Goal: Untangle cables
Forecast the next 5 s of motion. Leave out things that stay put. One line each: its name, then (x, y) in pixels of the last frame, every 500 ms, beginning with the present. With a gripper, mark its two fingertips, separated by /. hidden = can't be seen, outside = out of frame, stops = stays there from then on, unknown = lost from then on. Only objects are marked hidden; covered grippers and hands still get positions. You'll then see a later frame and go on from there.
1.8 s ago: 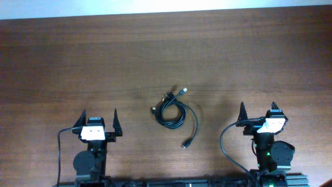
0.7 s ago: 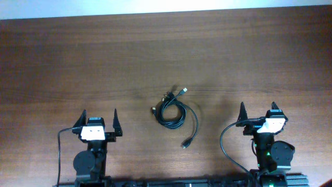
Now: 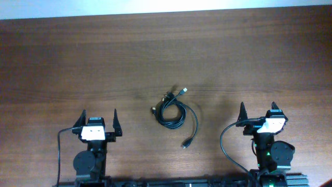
robot's left gripper: (86, 110)/(115, 110) (86, 110)/(114, 110) (92, 108)/(120, 110) (93, 104)/(123, 109) (99, 96)/(127, 104) (113, 89)/(137, 98) (127, 90)/(148, 104) (137, 93)/(154, 109) (150, 90)/(167, 99) (157, 91)/(175, 94) (144, 113)/(158, 109)

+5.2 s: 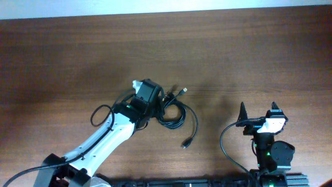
black coiled cable bundle: (174, 113) (174, 113) (178, 116) (178, 116) (178, 116) (178, 116) (178, 116) (178, 116) (181, 116) (180, 108) (178, 106)
robot's left gripper: (147, 107)/(160, 105) (155, 101)/(168, 111) (166, 111)/(166, 111) (161, 103)/(161, 103) (160, 105)/(160, 105) (159, 108)/(159, 108) (156, 111)/(159, 107) (157, 98)/(175, 108) (171, 112)/(172, 112) (168, 111)/(169, 110) (160, 122)/(175, 104)

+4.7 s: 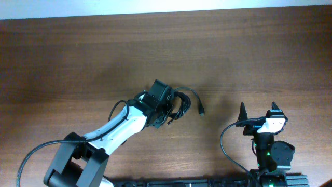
black coiled cable bundle: (178, 104) (178, 107) (177, 108) (177, 108) (180, 108) (170, 96) (161, 87) (158, 94) (160, 98) (162, 102) (163, 104)
robot's left gripper: (165, 115)/(168, 110) (164, 98)/(187, 94) (165, 77)/(184, 93) (168, 84)/(180, 104) (173, 97)/(174, 97) (166, 78)/(167, 79) (146, 87)/(147, 86) (145, 100)/(146, 99) (134, 102)/(155, 91) (135, 99)/(156, 93) (145, 103)/(159, 101)
robot's right gripper: (243, 103)/(271, 103) (243, 103)/(271, 103) (243, 103)/(271, 103) (243, 103)/(271, 103) (243, 103)/(271, 103) (243, 103)/(271, 103) (245, 102)/(273, 103) (235, 103)/(254, 104) (234, 104)/(251, 104) (227, 108)/(243, 105) (227, 108)/(242, 105)

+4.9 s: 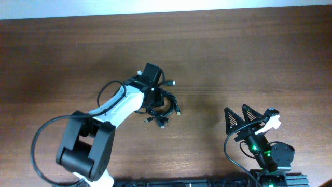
black coiled cable bundle: (163, 105) (163, 98) (164, 91) (164, 88) (163, 85) (166, 85) (170, 92) (174, 99) (182, 106) (187, 110) (178, 105)
robot's left gripper: (143, 102)/(159, 100) (152, 102)/(152, 102) (151, 92)/(152, 92) (151, 90)/(152, 90) (151, 90)/(152, 90) (154, 91)/(154, 91) (156, 96)/(157, 96) (161, 98)/(162, 98) (173, 105)/(173, 105) (183, 109)/(184, 110) (165, 97)/(165, 98)
robot's right gripper: (227, 108)/(242, 105) (221, 113)/(232, 109) (214, 122)/(221, 116) (214, 103)/(220, 108) (178, 109)/(182, 110) (165, 108)/(169, 112) (166, 112)/(166, 112) (176, 110)/(176, 110) (183, 106)/(183, 106) (186, 105)/(193, 110) (184, 99)/(195, 104)

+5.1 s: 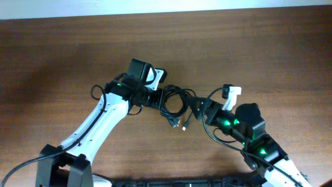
black coiled cable bundle: (175, 104) (176, 105) (175, 108) (180, 114) (188, 118) (189, 114) (192, 102) (195, 90) (193, 88) (192, 88) (182, 95)
robot's left gripper: (164, 99)/(165, 99) (164, 101)/(165, 101) (166, 104)/(166, 105) (173, 106)/(173, 107) (183, 108)/(183, 109) (183, 107)/(183, 108) (173, 93)/(186, 108) (166, 98)/(181, 87) (178, 103)/(187, 95) (183, 94)/(183, 93) (162, 91)/(163, 91)
robot's right gripper: (188, 98)/(200, 102) (242, 79)/(259, 92) (249, 81)/(267, 95) (216, 103)/(232, 105) (198, 116)/(205, 106) (193, 118)/(197, 109) (196, 100)/(197, 100) (204, 84)/(204, 84) (196, 86)/(196, 86) (196, 86)/(196, 86) (189, 90)/(199, 94)

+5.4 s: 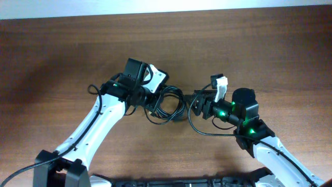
black coiled cable bundle: (169, 104) (178, 106) (182, 104) (162, 86) (160, 76) (169, 80) (173, 84) (171, 85) (165, 83) (173, 84) (181, 88)
robot's left gripper: (161, 99)/(161, 99) (171, 98)/(172, 98) (173, 93)/(174, 93) (139, 72)/(139, 72) (144, 75)/(145, 74) (165, 84)/(166, 84) (163, 87)/(164, 86) (154, 84)/(155, 83) (149, 81)/(150, 80) (161, 86)/(162, 86) (166, 89)/(166, 88)
robot's right gripper: (185, 96)/(194, 92) (187, 97)/(188, 97) (190, 98)/(190, 98) (182, 113)/(190, 109) (180, 107)/(192, 104) (174, 104)/(187, 103) (178, 103)/(178, 103) (175, 110)/(175, 110) (170, 110)/(173, 109) (177, 106)/(184, 107) (181, 105)/(181, 105)

